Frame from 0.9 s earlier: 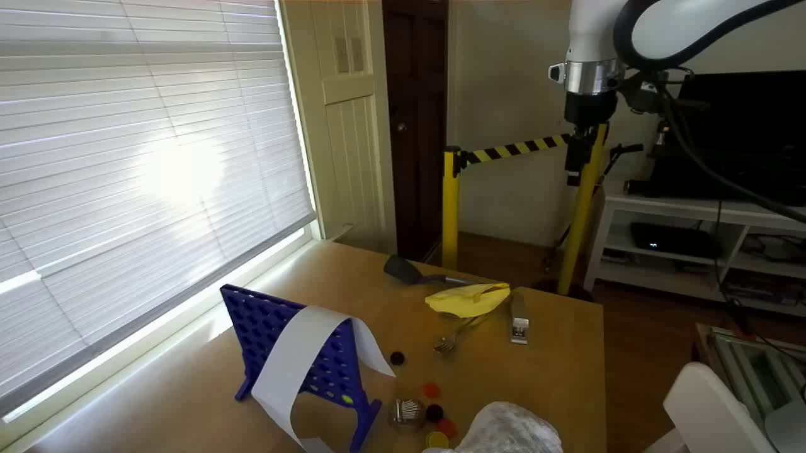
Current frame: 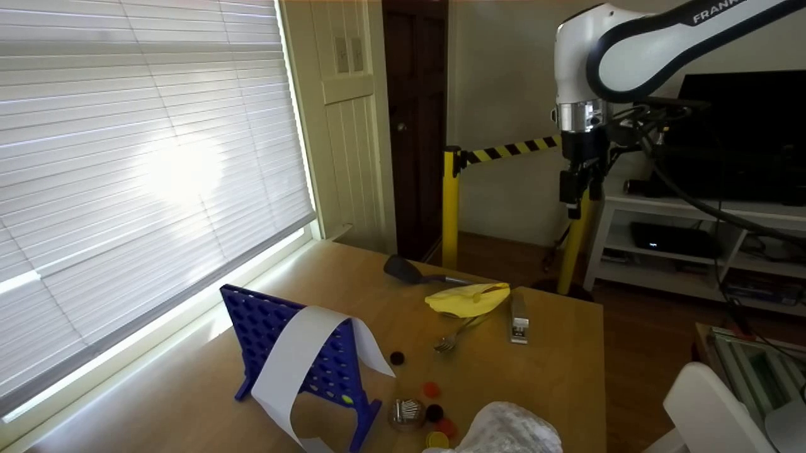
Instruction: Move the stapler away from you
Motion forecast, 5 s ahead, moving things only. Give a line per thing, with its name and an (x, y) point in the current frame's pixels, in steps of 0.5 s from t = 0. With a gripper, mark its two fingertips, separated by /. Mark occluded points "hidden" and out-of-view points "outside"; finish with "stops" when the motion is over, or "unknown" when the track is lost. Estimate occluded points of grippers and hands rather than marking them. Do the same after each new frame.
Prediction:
grey stapler: (519, 317) (519, 317) (519, 317) (519, 317) (519, 317) (519, 317) (520, 318) (525, 320) (533, 310) (482, 275) (440, 267)
gripper: (594, 199)/(575, 216) (579, 249)/(549, 257) (567, 271)/(534, 273) (567, 274)/(533, 275) (560, 291)/(522, 290) (543, 305)/(509, 303) (526, 311)/(509, 310) (530, 313)/(515, 313) (547, 305)/(531, 307) (488, 262)/(471, 259) (450, 262)/(435, 258)

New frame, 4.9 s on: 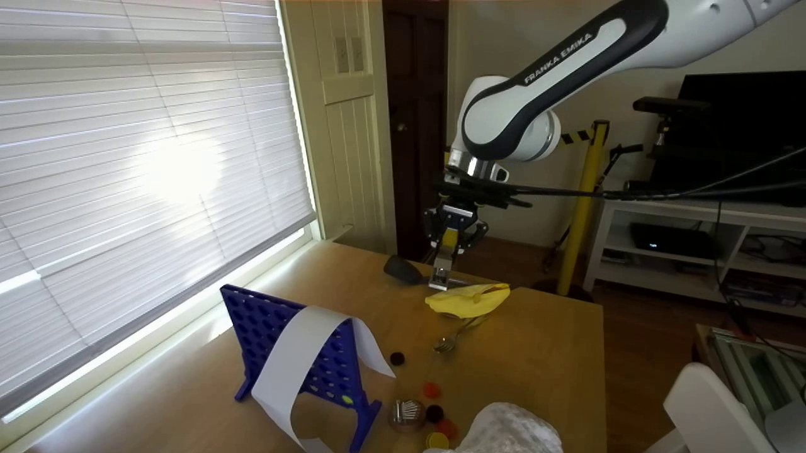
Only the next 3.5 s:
grey stapler: (442, 267) (431, 267) (429, 274) (428, 285) (429, 292) (429, 295) stops
gripper: (453, 262)/(438, 258) (441, 266)/(429, 261) (438, 273)/(427, 268) (438, 283)/(427, 277) (437, 290)/(427, 284) (438, 293)/(427, 288) (439, 293)/(423, 284) (479, 250)/(442, 245)

